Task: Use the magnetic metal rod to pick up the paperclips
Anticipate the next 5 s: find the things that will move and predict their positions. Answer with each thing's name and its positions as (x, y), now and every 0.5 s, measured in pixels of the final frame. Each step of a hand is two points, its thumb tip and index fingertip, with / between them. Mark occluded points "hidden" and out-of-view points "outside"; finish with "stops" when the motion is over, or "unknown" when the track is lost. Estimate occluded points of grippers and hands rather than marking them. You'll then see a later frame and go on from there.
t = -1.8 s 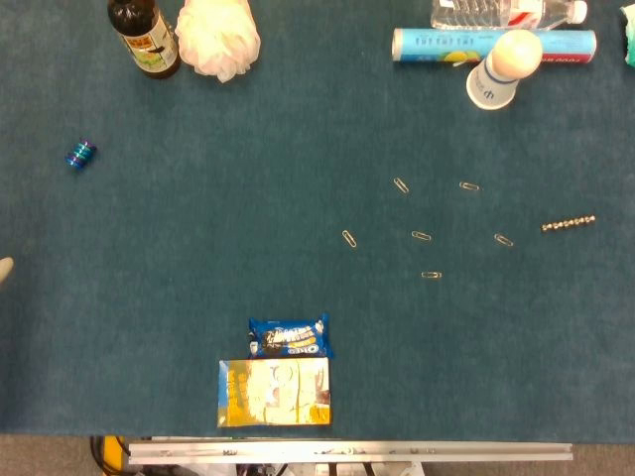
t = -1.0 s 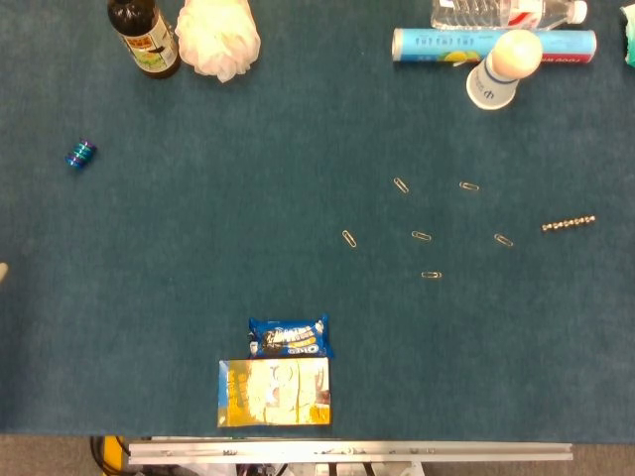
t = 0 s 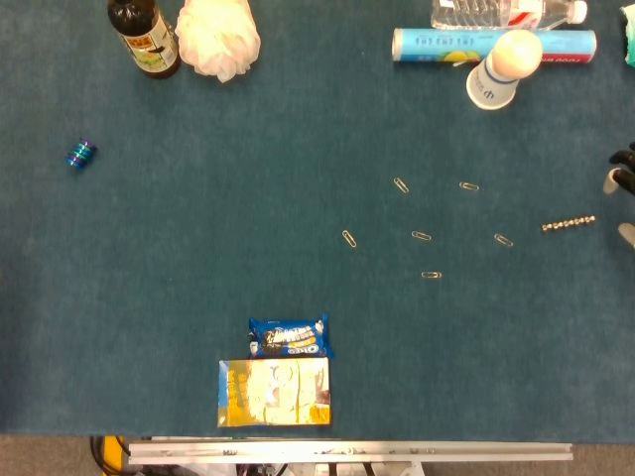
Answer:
right robot hand: (622, 228)/(607, 190) (613, 230)/(599, 196) (609, 231)/(596, 200) (607, 231)/(595, 202) (605, 233)/(593, 205) (600, 233)/(589, 206) (597, 230)/(586, 205) (597, 229)/(585, 205) (598, 228)/(587, 205) (595, 230)/(585, 208) (592, 230)/(583, 210)

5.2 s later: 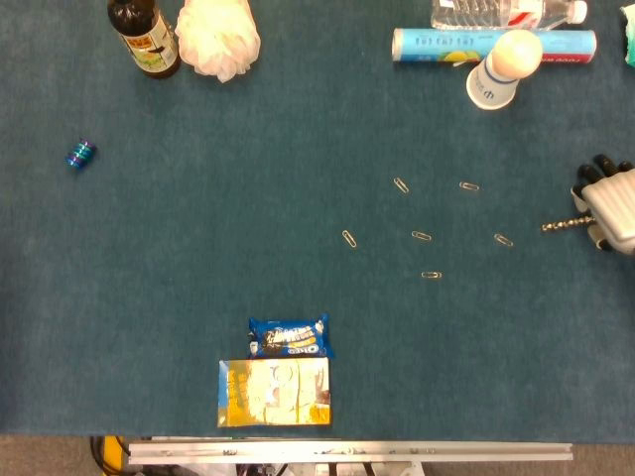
beaded magnetic metal rod: (569, 223) (569, 223) (569, 223) (568, 224) (563, 226) (553, 221) (528, 227) (525, 211) (515, 189) (503, 180) (486, 185)
metal paperclip: (504, 240) (504, 240) (504, 240) (504, 240) (504, 240) (504, 240) (502, 238) (505, 218) (494, 196) (483, 187) (468, 193)
right robot hand: (591, 229)/(583, 209) (587, 231)/(579, 213) (586, 228)/(579, 214) (585, 227)/(580, 216) (582, 228)/(578, 217) (568, 225)/(563, 214) (541, 231)/(536, 220) (539, 215)/(534, 204) (527, 193)/(523, 181) (514, 184)/(510, 172) (497, 190)/(493, 178)

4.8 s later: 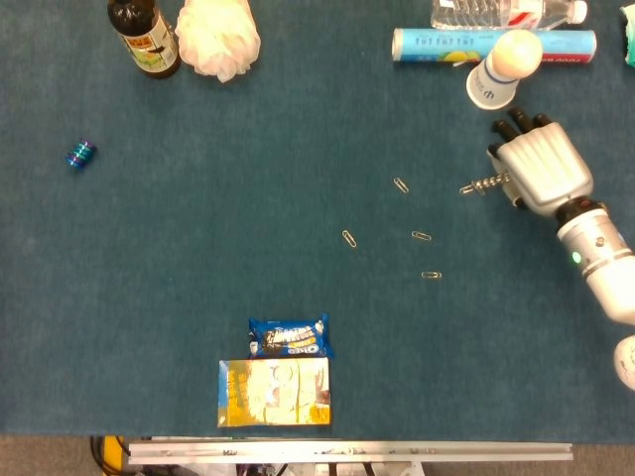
beaded magnetic metal rod: (496, 180) (471, 192) (452, 207) (442, 226) (446, 229) (449, 238) (454, 258) (456, 269) (468, 260) (505, 244) (532, 239)
metal paperclip: (478, 187) (453, 200) (435, 215) (425, 234) (429, 237) (431, 244) (436, 264) (439, 275) (450, 264) (487, 248) (507, 242)
metal paperclip: (468, 188) (449, 204) (430, 220) (420, 238) (423, 241) (425, 249) (431, 269) (433, 281) (446, 270) (481, 253) (506, 244)
metal paperclip: (422, 236) (422, 236) (422, 236) (422, 236) (422, 234) (426, 238) (432, 256) (434, 268) (446, 256) (483, 240) (503, 237)
metal paperclip: (432, 275) (432, 275) (432, 275) (432, 275) (432, 275) (432, 275) (432, 275) (432, 275) (443, 262) (480, 245) (505, 240)
right robot hand: (507, 184)/(503, 173) (482, 197)/(477, 185) (462, 212)/(457, 200) (450, 231)/(444, 219) (451, 235)/(446, 223) (454, 244)/(449, 232) (462, 264)/(456, 252) (463, 275)/(457, 263) (477, 265)/(472, 253) (513, 251)/(507, 238) (544, 257)/(514, 203)

